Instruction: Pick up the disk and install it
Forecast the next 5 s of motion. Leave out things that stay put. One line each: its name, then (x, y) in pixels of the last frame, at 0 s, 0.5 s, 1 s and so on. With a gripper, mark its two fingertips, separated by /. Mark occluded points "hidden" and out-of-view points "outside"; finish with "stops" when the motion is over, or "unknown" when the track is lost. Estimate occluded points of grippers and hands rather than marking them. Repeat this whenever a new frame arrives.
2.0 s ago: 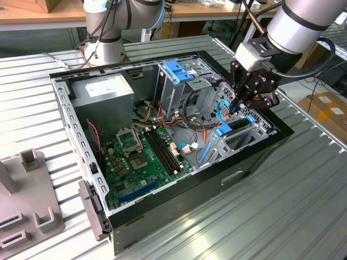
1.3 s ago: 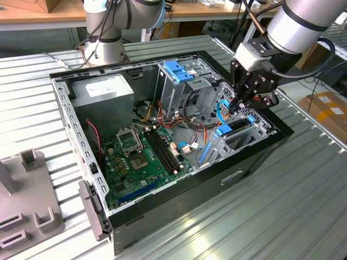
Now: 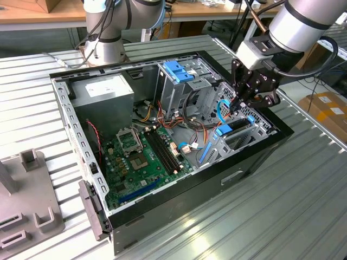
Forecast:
gripper: (235, 106)/(236, 108) (236, 107)/(238, 109) (238, 109)/(240, 111) (237, 110)/(239, 112) (238, 110)/(239, 112) (238, 110)/(239, 112) (238, 110)/(239, 112) (239, 112)/(241, 114) (240, 112)/(241, 114) (241, 113)/(243, 115) (242, 114)/(243, 116)

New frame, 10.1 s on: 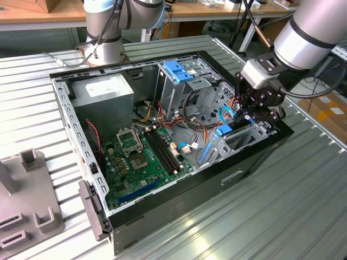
gripper: (238, 117)/(240, 119) (238, 118)/(239, 120) (238, 118)/(239, 121) (237, 118)/(239, 121) (237, 117)/(241, 121) (239, 114)/(243, 118) (241, 111)/(244, 116) stops

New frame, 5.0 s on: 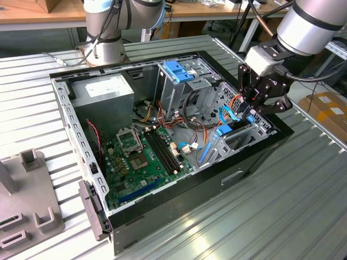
gripper: (242, 111)/(246, 115) (242, 110)/(246, 115) (242, 109)/(246, 114) (243, 108)/(247, 113) (244, 107)/(248, 111) (244, 107)/(248, 111) stops

